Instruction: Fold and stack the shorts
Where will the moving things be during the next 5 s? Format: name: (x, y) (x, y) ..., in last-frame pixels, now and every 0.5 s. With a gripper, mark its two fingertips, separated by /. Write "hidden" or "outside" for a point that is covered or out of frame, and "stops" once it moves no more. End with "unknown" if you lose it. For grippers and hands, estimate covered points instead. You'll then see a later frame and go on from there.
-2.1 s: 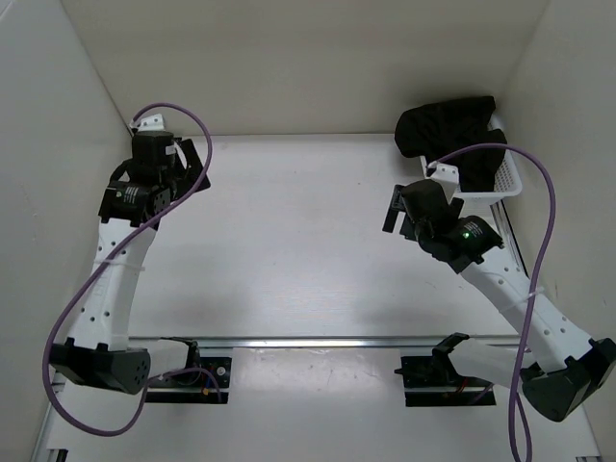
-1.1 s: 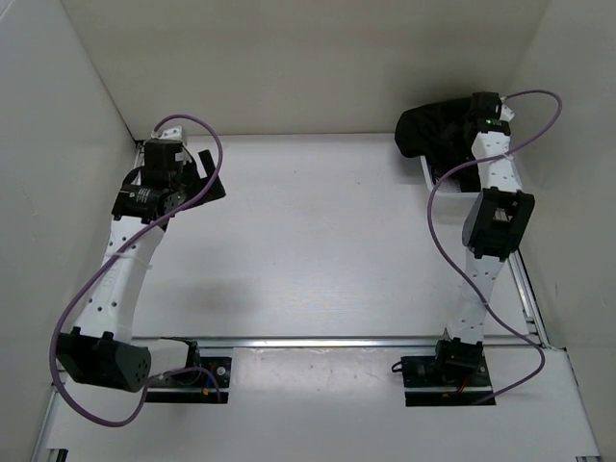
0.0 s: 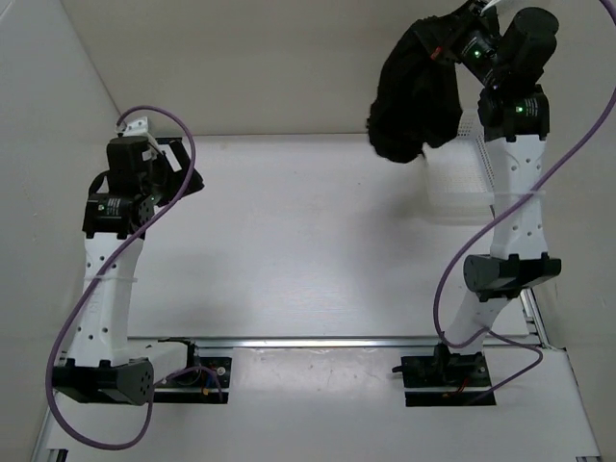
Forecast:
black shorts: (416, 94) (331, 203) (319, 231) (319, 232) (315, 233) (314, 232) (317, 228) (317, 228) (318, 227) (322, 223) (324, 172)
robot's left gripper: (166, 189)/(199, 176) (153, 194)/(188, 179) (209, 238)/(221, 233) (238, 264)/(265, 256) (261, 254)/(264, 254) (263, 219)/(263, 219) (250, 174)/(250, 174) (245, 251)/(270, 245) (242, 264)/(262, 258) (250, 238)/(250, 238) (222, 177)/(222, 177)
robot's right gripper: (415, 24)/(415, 24) (354, 88)/(377, 95) (358, 202)/(361, 203) (331, 248)/(349, 251) (317, 253)/(325, 255) (313, 206)/(313, 206) (372, 180)/(372, 180) (379, 236)/(400, 241) (340, 196)/(359, 201) (337, 174)/(337, 174) (389, 140)/(389, 140)

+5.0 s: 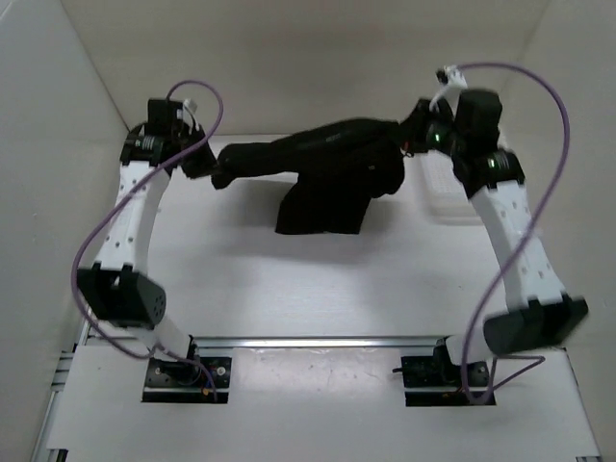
black shorts: (323, 170) (337, 230) (338, 232) (340, 229) (335, 226) (325, 225) (321, 224) (321, 224) (323, 223) (323, 204) (325, 201)
robot's left gripper: (222, 170)/(222, 170) (218, 247)/(227, 242) (226, 255)/(251, 243) (243, 249)/(243, 249) (240, 197)/(240, 197) (221, 249)/(240, 236) (223, 249)/(243, 238) (229, 261)/(248, 252) (238, 255)/(238, 255) (238, 223)/(238, 223) (244, 238)/(244, 238)
robot's right gripper: (387, 131)/(387, 131) (416, 250)/(417, 250) (381, 288)/(397, 309) (377, 289)/(385, 309) (384, 196)/(384, 196) (391, 250)/(414, 259) (383, 252)/(397, 264) (373, 268)/(386, 284) (383, 275)/(383, 275) (392, 224)/(392, 224) (396, 246)/(409, 254)

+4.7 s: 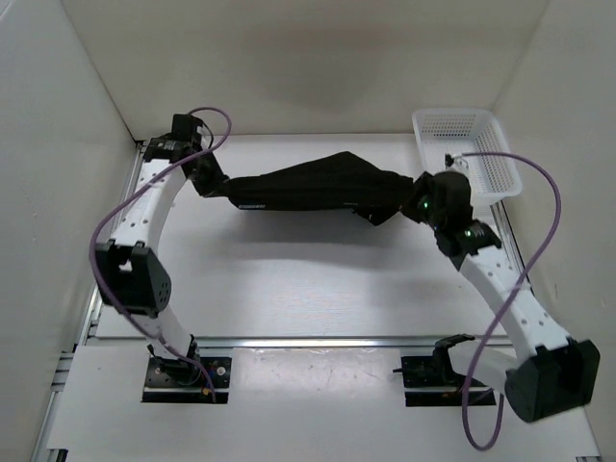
black shorts: (323, 187) (327, 215) (326, 220) (325, 219) (323, 222) (322, 222) (322, 222) (322, 221) (322, 216) (317, 189) (317, 187)
robot's left gripper: (230, 194)/(230, 194) (250, 263)/(250, 263) (246, 253)/(246, 253) (242, 259)/(242, 259) (231, 274)/(248, 267) (240, 270)/(245, 268) (240, 268)/(246, 265) (239, 266)/(246, 264) (242, 264)/(242, 264) (223, 168)/(223, 168) (215, 175)/(215, 175)
robot's right gripper: (396, 196)/(401, 199) (387, 267)/(400, 281) (382, 266)/(394, 281) (386, 265)/(386, 265) (387, 264)/(387, 264) (387, 264)/(387, 264) (387, 263)/(387, 263) (387, 263)/(387, 263) (387, 263)/(387, 263) (394, 182)/(394, 182) (408, 170)/(408, 170)

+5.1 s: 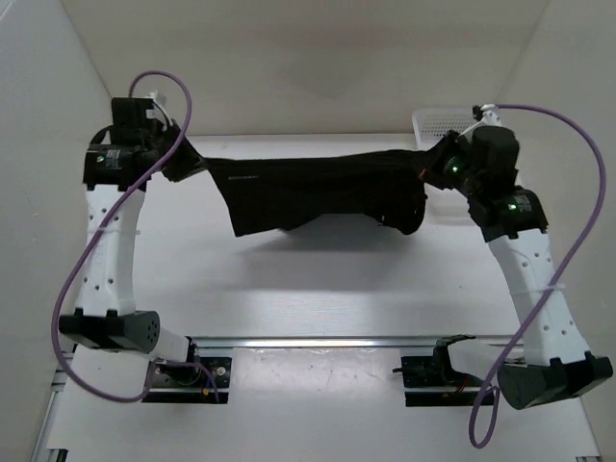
black shorts: (318, 190) (313, 195) (308, 237) (311, 243) (314, 245) stops
robot's left gripper: (207, 163)/(207, 163) (130, 132)/(130, 132) (188, 133)/(188, 133) (204, 169)/(227, 154) (215, 197)/(230, 190) (297, 281)/(324, 285) (307, 299)/(330, 304) (307, 297)/(307, 297) (224, 271)/(247, 265) (217, 246)/(245, 235) (220, 242)/(242, 233)
robot's right gripper: (413, 160)/(413, 160) (462, 149)/(462, 149) (408, 164)/(408, 164) (364, 155)/(387, 165) (388, 184)/(399, 189) (394, 246)/(414, 258) (391, 254)/(408, 266) (390, 252)/(404, 261) (396, 257)/(396, 257) (397, 243)/(414, 255) (368, 196)/(368, 196)

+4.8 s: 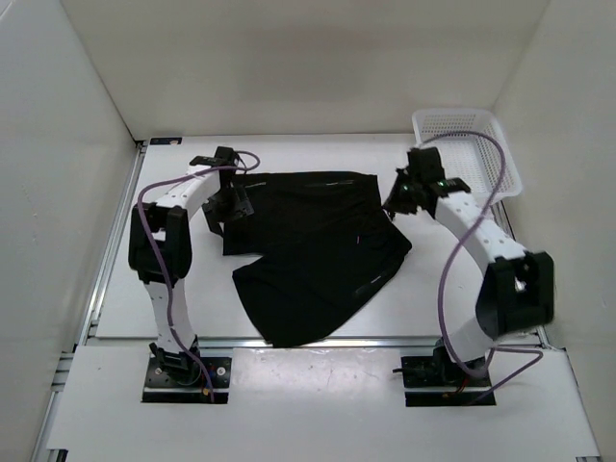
black shorts: (311, 250) (313, 245) (316, 240) (318, 236) (318, 236) (318, 236) (317, 232) (318, 226) (332, 230) (329, 211) (326, 201)
robot's left gripper: (224, 236)/(247, 227) (220, 235)/(242, 227) (223, 206)/(245, 198) (206, 194)/(234, 182) (269, 317)/(301, 314) (274, 341)/(300, 339) (282, 327)/(282, 327) (267, 319)/(267, 319) (256, 264)/(256, 264) (252, 188)/(252, 188) (235, 171)/(260, 159)
robot's right gripper: (385, 206)/(385, 206) (361, 203)/(361, 203) (360, 181)/(366, 185) (360, 155)/(384, 166) (398, 233)/(410, 240) (404, 242)/(417, 252) (397, 242)/(407, 250) (401, 248)/(401, 248) (415, 259)/(415, 259) (413, 210)/(413, 210) (390, 148)/(409, 164)

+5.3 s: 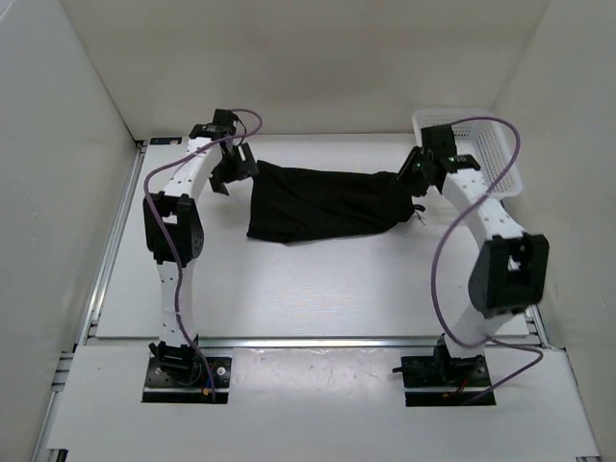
black shorts: (326, 202) (326, 202) (323, 202) (302, 216) (304, 237) (305, 239) (306, 237) stops
robot's left gripper: (229, 194)/(255, 184) (238, 235)/(265, 226) (255, 232)/(255, 232) (232, 230)/(232, 230) (224, 265)/(224, 265) (225, 259)/(225, 259) stops
robot's right gripper: (393, 184)/(401, 189) (386, 225)/(406, 240) (382, 215)/(385, 218) (375, 220)/(375, 220) (377, 248)/(399, 257) (375, 220)/(376, 220) (380, 224)/(380, 224) (381, 207)/(393, 210) (375, 245)/(379, 247) (383, 219)/(383, 219) (386, 211)/(401, 217)

